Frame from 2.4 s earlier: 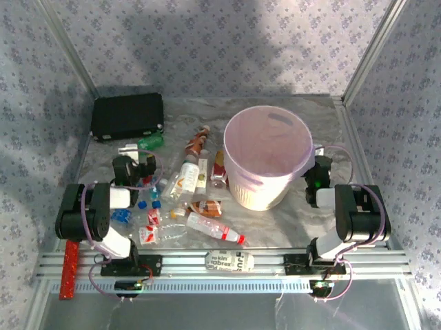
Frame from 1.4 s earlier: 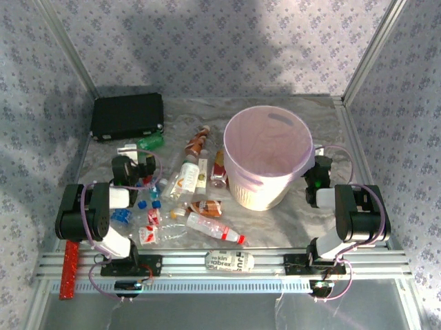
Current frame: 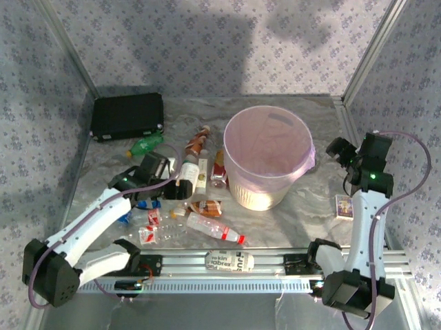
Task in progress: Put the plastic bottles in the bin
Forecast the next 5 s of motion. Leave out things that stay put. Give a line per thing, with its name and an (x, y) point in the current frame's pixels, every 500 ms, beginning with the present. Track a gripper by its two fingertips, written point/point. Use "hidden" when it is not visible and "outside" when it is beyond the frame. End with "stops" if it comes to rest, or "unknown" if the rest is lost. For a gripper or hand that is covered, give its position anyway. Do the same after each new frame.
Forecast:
clear bottle with white and yellow label: (187, 184) (187, 181) (188, 169) (191, 135) (196, 115) (214, 113) (240, 109) (263, 116) (265, 144) (258, 160) (252, 167)
robot's left gripper: (167, 190)/(188, 190) (175, 196)/(191, 196) (178, 190)/(190, 190) (181, 139)/(192, 139) (190, 128)/(200, 129) (192, 125)/(203, 126) (180, 136)/(199, 138) (177, 177)/(194, 178) (175, 201)/(192, 197) (171, 212)/(188, 206) (184, 219)/(199, 209)
robot's right gripper: (336, 146)/(358, 164) (332, 133)/(354, 149) (316, 119)/(338, 129) (235, 108)/(257, 103) (191, 103)/(213, 99) (194, 98)/(208, 97) (218, 66)/(232, 67) (260, 102)/(276, 99) (257, 141)/(273, 137) (252, 143)/(273, 138) (256, 138)/(278, 133)

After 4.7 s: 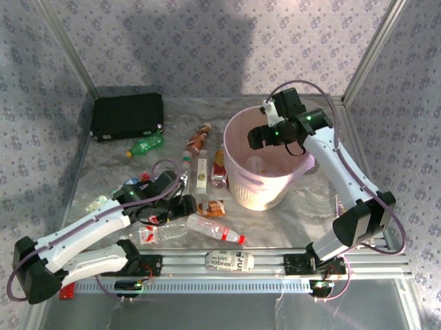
clear bottle with red cap: (214, 228) (214, 228) (216, 229) (219, 232) (216, 215) (205, 187) (190, 141) (191, 112) (203, 107) (248, 119) (268, 139)
brown coffee bottle: (204, 209) (204, 209) (205, 208) (205, 206) (207, 201) (208, 201) (208, 207) (208, 212) stops
robot's left gripper: (175, 215)/(193, 209) (189, 225)/(205, 214) (197, 226)/(212, 214) (200, 228)/(213, 217) (202, 220)/(210, 212) (188, 184)/(194, 177) (163, 123)/(170, 116) (176, 108)/(184, 103) (174, 111)/(189, 101) (188, 158)/(206, 156) (200, 200)/(214, 207)
robot's right gripper: (253, 141)/(274, 136) (258, 135)/(280, 131) (262, 135)/(284, 131) (266, 136)/(287, 132) (266, 135)/(287, 132) (265, 128)/(286, 124) (211, 132)/(229, 117) (186, 131)/(202, 120) (196, 121)/(206, 116) (261, 122)/(273, 118) (263, 155)/(276, 152)

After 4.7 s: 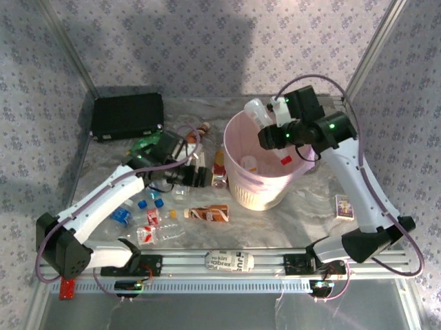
clear bottle with red cap: (267, 130) (269, 145) (265, 164) stops
brown coffee bottle: (208, 213) (208, 214) (208, 214) (209, 214) (210, 216) (208, 211) (190, 174) (190, 145) (196, 128) (201, 126) (218, 118)
robot's left gripper: (194, 179)/(211, 181) (199, 203)/(214, 212) (201, 205)/(217, 221) (206, 207)/(219, 222) (208, 208)/(217, 219) (206, 204)/(214, 214) (182, 167)/(193, 172) (180, 130)/(191, 133) (190, 125)/(200, 128) (194, 122)/(204, 125) (191, 119)/(210, 124)
robot's right gripper: (262, 139)/(274, 135) (261, 155)/(278, 152) (264, 151)/(286, 148) (272, 144)/(294, 142) (275, 143)/(298, 141) (277, 140)/(299, 138) (263, 130)/(285, 125) (198, 122)/(218, 113) (190, 113)/(207, 107) (193, 109)/(207, 105) (200, 98)/(212, 96)

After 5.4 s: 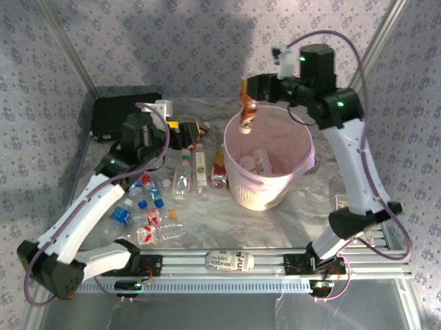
clear bottle with white and yellow label: (249, 167) (249, 167) (249, 167) (252, 166) (256, 164) stops
clear bottle with red cap: (264, 166) (264, 166) (263, 166) (267, 165) (271, 164) stops
brown coffee bottle: (249, 104) (276, 147) (265, 163) (261, 170) (265, 170) stops
bottle with red and gold label: (219, 168) (219, 168) (219, 168) (220, 168) (221, 167) (223, 167) (222, 163) (207, 149) (193, 143) (196, 140) (197, 139)
white bin with pink liner: (267, 157) (267, 157) (267, 157) (270, 156) (274, 156) stops
robot's left gripper: (179, 125)/(197, 125) (193, 149)/(209, 147) (203, 161)/(218, 159) (211, 159)/(226, 157) (212, 160)/(230, 159) (217, 161)/(232, 161) (218, 158)/(230, 158) (200, 139)/(211, 137) (184, 135)/(195, 136) (189, 132)/(199, 134) (189, 131)/(198, 133)
robot's right gripper: (246, 85)/(259, 83) (268, 132)/(283, 130) (263, 150)/(278, 148) (266, 144)/(287, 142) (273, 141)/(295, 140) (280, 138)/(302, 137) (281, 136)/(303, 134) (266, 129)/(287, 126) (211, 117)/(231, 111) (186, 121)/(204, 118) (190, 120)/(202, 118)

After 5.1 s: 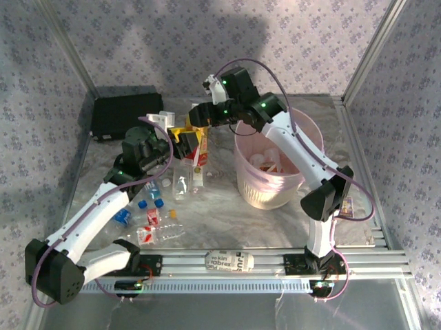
bottle with red and gold label: (197, 139) (224, 139) (251, 138) (278, 138) (272, 146) (266, 155) (260, 163) stops
robot's left gripper: (188, 131)/(199, 133) (183, 127)/(200, 130) (167, 148)/(185, 143) (170, 158)/(189, 154) (176, 162)/(195, 160) (175, 164)/(196, 162) (170, 170)/(193, 169) (162, 195)/(186, 198) (157, 229)/(183, 237) (152, 229)/(178, 236) (151, 223)/(176, 231)
robot's right gripper: (190, 119)/(202, 118) (207, 92)/(218, 92) (273, 82)/(286, 82) (278, 116)/(292, 115) (258, 148)/(271, 145) (252, 155)/(267, 152) (259, 146)/(283, 143) (264, 139)/(288, 137) (267, 138)/(291, 135) (269, 138)/(293, 135) (271, 137)/(296, 135)

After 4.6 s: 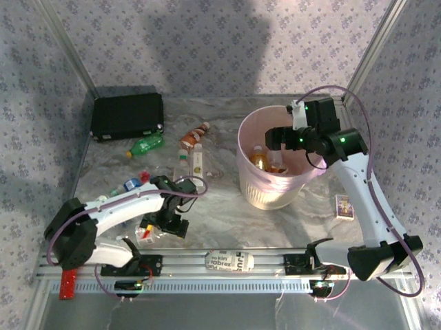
clear bottle with red and white label: (153, 232) (152, 228) (192, 237) (192, 238) (191, 236) (189, 220) (192, 168) (194, 143) (194, 137) (222, 104) (283, 115)
small blue-capped bottle with red and blue label: (150, 186) (148, 181) (143, 172) stops
robot's left gripper: (152, 229)/(177, 235) (151, 222)/(176, 230) (175, 204)/(195, 212) (175, 199)/(199, 205) (172, 217)/(193, 215) (178, 203)/(193, 200) (175, 139)/(189, 134) (183, 124)/(196, 120) (178, 119)/(195, 113) (158, 124)/(182, 118) (163, 146)/(188, 140)
robot's right gripper: (269, 138)/(293, 135) (271, 137)/(296, 135) (272, 137)/(297, 135) (273, 138)/(298, 136) (274, 138)/(298, 136) (269, 135)/(294, 132) (222, 139)/(242, 127) (190, 144)/(208, 132) (190, 140)/(201, 133) (214, 108)/(226, 103) (275, 116)/(289, 113)

